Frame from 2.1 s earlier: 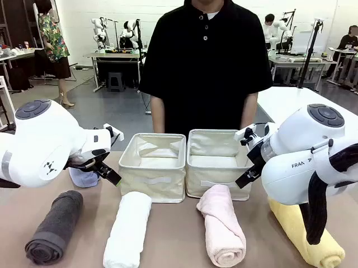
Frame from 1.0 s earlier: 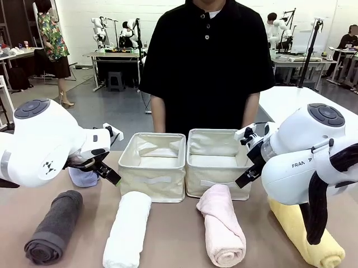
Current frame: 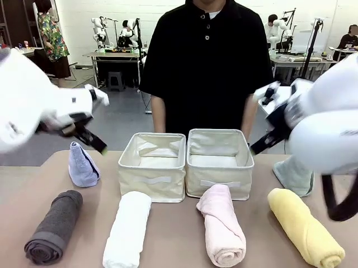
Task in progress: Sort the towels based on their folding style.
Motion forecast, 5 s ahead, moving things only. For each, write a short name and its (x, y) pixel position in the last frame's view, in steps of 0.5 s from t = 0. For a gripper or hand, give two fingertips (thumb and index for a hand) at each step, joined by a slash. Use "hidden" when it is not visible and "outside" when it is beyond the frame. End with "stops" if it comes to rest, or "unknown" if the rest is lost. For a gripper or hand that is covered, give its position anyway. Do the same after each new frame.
dark gray rolled towel: (55, 227) (55, 227) (55, 227) (55, 227) (55, 227) (55, 227) (55, 227) (55, 227) (55, 227) (55, 227) (125, 156)
hand on the left: outside outside outside outside outside outside (171, 116)/(171, 123) (138, 116)/(133, 127) (74, 231)/(26, 238) (68, 236)/(28, 243) (129, 155)/(112, 171)
robot's left gripper: (107, 155)/(88, 142) (88, 117)/(71, 100) (85, 113)/(67, 96) (85, 109)/(68, 94) (44, 102)/(50, 90) outside/(8, 101) outside outside outside stops
robot's right gripper: (272, 142)/(251, 155) (305, 106)/(280, 121) (309, 103)/(284, 119) (308, 103)/(285, 116) (336, 106)/(333, 106) outside outside outside stops

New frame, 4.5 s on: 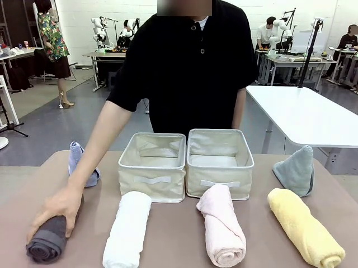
dark gray rolled towel: (55, 227) (125, 156) (186, 121) (216, 137) (216, 150) (215, 155) stops
hand on the left: (68, 236)/(28, 243) (129, 155)/(112, 171) (190, 112)/(192, 129) (229, 130)/(237, 138) (230, 146)/(235, 155) (228, 151)/(234, 160) outside outside outside outside (179, 131)/(176, 138)
robot's left gripper: outside outside (5, 104)/(4, 98) (54, 132)/(36, 127) (84, 131)/(60, 131) (84, 132)/(60, 132) (84, 133)/(59, 135) (86, 143)/(59, 146) (90, 151)/(63, 155) (84, 156)/(70, 158) (82, 157)/(72, 158)

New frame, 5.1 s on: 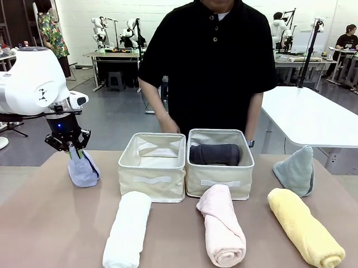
pink rolled towel: (222, 226) (222, 226) (222, 226) (220, 227) (224, 167) (222, 149) (219, 147) (218, 149) (218, 151) (217, 156) (217, 160)
blue triangle-folded towel: (83, 166) (63, 149) (34, 126) (19, 123) (16, 123) (49, 119) (88, 115) (119, 119) (138, 127) (141, 130) (142, 135)
hand on the left: (179, 131)/(176, 138) (209, 166)/(198, 179) (237, 200)/(215, 222) (227, 206)/(210, 235) (226, 158)/(214, 176) (225, 145)/(216, 156) (223, 145)/(217, 151) (221, 146)/(215, 152) (221, 150)/(215, 156) (221, 160)/(214, 163) (219, 163)/(212, 168)
robot's left gripper: (81, 157)/(74, 158) (77, 156)/(74, 157) (19, 110)/(14, 110) outside outside (7, 86)/(5, 85) (63, 88)/(66, 87) (103, 91)/(106, 89) (128, 106)/(129, 104) (126, 105)/(128, 104) (130, 111)/(131, 110)

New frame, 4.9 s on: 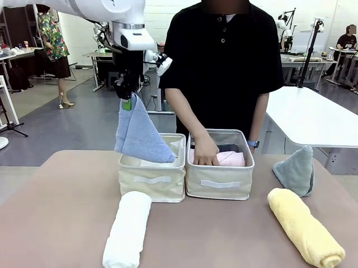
blue triangle-folded towel: (141, 134) (144, 141) (147, 148) (147, 154) (144, 160) (141, 161) stops
hand on the left: (218, 165)/(211, 169) (221, 158)/(214, 164) (223, 152)/(216, 160) outside outside outside outside outside outside outside outside
robot's left gripper: (128, 109)/(130, 108) (136, 117)/(137, 116) (143, 122)/(144, 121) (140, 141)/(141, 140) (133, 154)/(135, 152) (132, 154)/(137, 148) (130, 155)/(138, 147) (130, 148)/(139, 139) (80, 122)/(95, 112) (55, 140)/(67, 129) (56, 140)/(68, 128)

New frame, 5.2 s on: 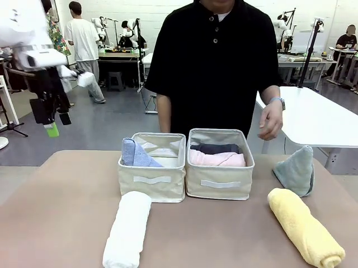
yellow rolled towel: (305, 228) (305, 228) (305, 229) (305, 231) (305, 219) (293, 187) (252, 152) (217, 150) (217, 157) (217, 160) hidden
hand on the right: (261, 127)/(259, 136) (273, 187)/(295, 198) (282, 227)/(317, 236) (287, 234)/(319, 240) (290, 218)/(325, 226) (276, 179)/(312, 186) (244, 137)/(263, 144) (215, 135)/(201, 137) (218, 146)/(202, 147) (219, 146)/(204, 148) (221, 135)/(209, 138)
robot's left gripper: (56, 138)/(68, 127) (8, 105)/(23, 99) outside outside stops
robot's right gripper: outside outside outside outside outside outside (339, 118)/(342, 119) outside outside (357, 148)/(352, 157) (353, 152)/(348, 162)

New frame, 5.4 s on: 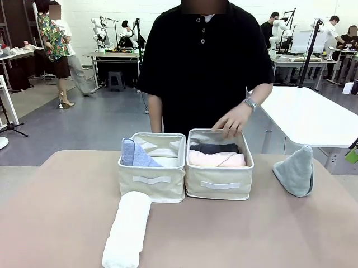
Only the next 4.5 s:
hand on the left: outside outside outside outside outside outside outside (194, 121)/(189, 127) (175, 167)/(155, 176) (151, 225)/(112, 237)
hand on the right: (222, 126)/(213, 131) (225, 126)/(222, 129) outside outside outside outside outside outside outside outside
robot's right gripper: (353, 151)/(348, 160) (342, 142)/(326, 152) (330, 154)/(308, 165) (327, 155)/(304, 163) (325, 155)/(303, 163) (325, 158)/(301, 164) (319, 157)/(295, 162) (307, 161)/(300, 162) (304, 162)/(302, 162) (309, 156)/(304, 157)

